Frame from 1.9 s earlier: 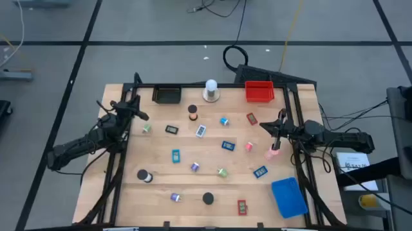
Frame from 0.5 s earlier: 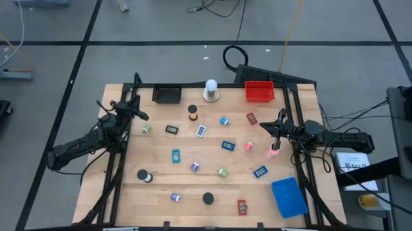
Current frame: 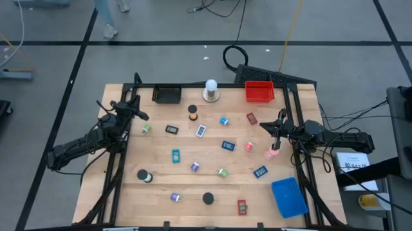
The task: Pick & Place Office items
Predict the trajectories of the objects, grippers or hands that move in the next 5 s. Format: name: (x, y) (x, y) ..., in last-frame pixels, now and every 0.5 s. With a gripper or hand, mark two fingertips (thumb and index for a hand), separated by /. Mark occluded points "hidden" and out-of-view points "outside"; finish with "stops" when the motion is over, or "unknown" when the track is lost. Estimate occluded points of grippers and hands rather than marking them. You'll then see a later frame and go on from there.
hand on the left: outside outside (50, 10)/(51, 15) (6, 35)/(4, 40) outside outside outside outside outside outside outside
hand on the right: outside outside (93, 9)/(97, 12) (71, 49)/(76, 53) (49, 85)/(55, 89) (36, 132)/(43, 136) (23, 179)/(31, 182) (10, 226)/(19, 228) outside outside outside
robot's right gripper: (258, 127)/(258, 127) (258, 127)/(258, 127) (258, 127)/(258, 127) (258, 127)/(258, 127) (261, 123)/(261, 123) (256, 116)/(256, 116) (253, 118)/(253, 118) (248, 126)/(251, 125) (247, 124)/(252, 121) (244, 118)/(245, 118) (249, 120)/(251, 120)

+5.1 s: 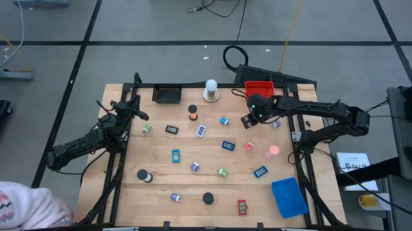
small red rectangular sharpener: (252, 119) (252, 119) (252, 119) (252, 119) (252, 119) (252, 119) (253, 118) (255, 110) (259, 95) (261, 93) (262, 93)
robot's right gripper: (249, 121)/(252, 120) (250, 120)/(257, 117) (246, 120)/(254, 116) (246, 116)/(254, 112) (247, 119)/(256, 115) (250, 122)/(256, 119) (253, 122)/(258, 120) (255, 113)/(261, 111) (262, 95)/(268, 94) stops

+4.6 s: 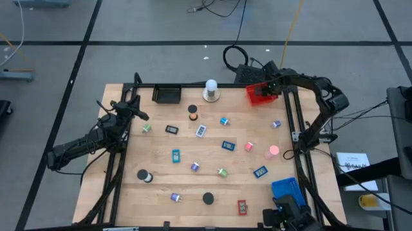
robot's left gripper: (139, 95)/(140, 96) (139, 95)/(140, 96) (139, 95)/(140, 96) (139, 95)/(140, 96) (139, 95)/(140, 96) (139, 95)/(140, 96) (139, 95)/(140, 96) (139, 95)/(140, 96) (138, 94)/(139, 94) (141, 94)/(142, 95) (154, 99)/(154, 99)
robot's right gripper: (264, 95)/(269, 94) (263, 92)/(270, 91) (257, 101)/(258, 100) (254, 106)/(254, 106) (249, 99)/(249, 99) (243, 98)/(243, 98) (237, 102)/(237, 101) (243, 113)/(243, 113) (250, 118)/(250, 118) (254, 114)/(254, 114) (254, 113)/(254, 113)

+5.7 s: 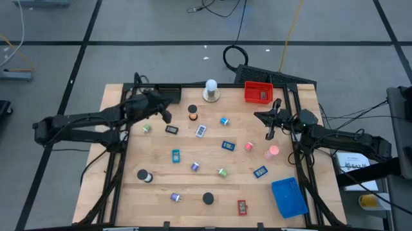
orange bottle with black cap: (192, 112) (192, 112) (192, 112) hidden hidden hidden hidden hidden hidden hidden (163, 90)
robot's left gripper: (175, 99)/(175, 99) (187, 104)/(189, 106) (188, 101)/(194, 107) (192, 102)/(201, 111) (189, 103)/(198, 113) (189, 107)/(197, 114) (190, 107)/(195, 112) (170, 88)/(177, 92) (151, 77)/(159, 79) (157, 80)/(165, 81) (157, 86)/(164, 88)

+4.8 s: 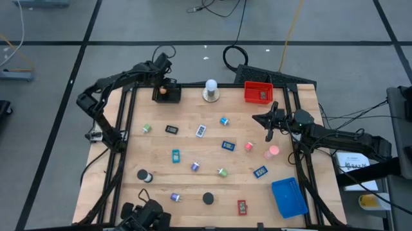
robot's left gripper: (158, 84)/(165, 86) (158, 86)/(166, 87) (158, 87)/(166, 88) (158, 87)/(165, 88) (155, 87)/(166, 90) (152, 79)/(164, 82) (161, 77)/(168, 81) (188, 84)/(189, 85) (184, 88)/(184, 88) (190, 103)/(191, 104) (189, 118)/(190, 119)

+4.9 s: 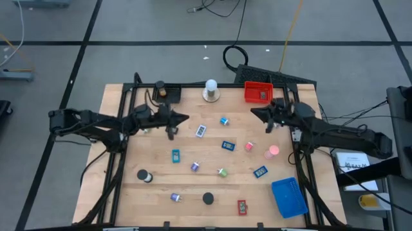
small pink spool: (248, 146) (248, 146) (248, 146) (249, 147) (249, 148) (251, 153) (251, 154) (251, 154) (249, 157) (258, 177) (285, 200)
robot's left gripper: (189, 117)/(189, 118) (190, 121)/(190, 122) stops
robot's right gripper: (250, 109)/(250, 109) (250, 114)/(251, 114) (247, 131)/(251, 129) (246, 141)/(253, 141) (245, 144)/(253, 144) (243, 143)/(250, 142) (248, 152)/(256, 149) (248, 155)/(255, 151) (243, 155)/(248, 152) (256, 183)/(261, 180) (283, 199)/(289, 196)

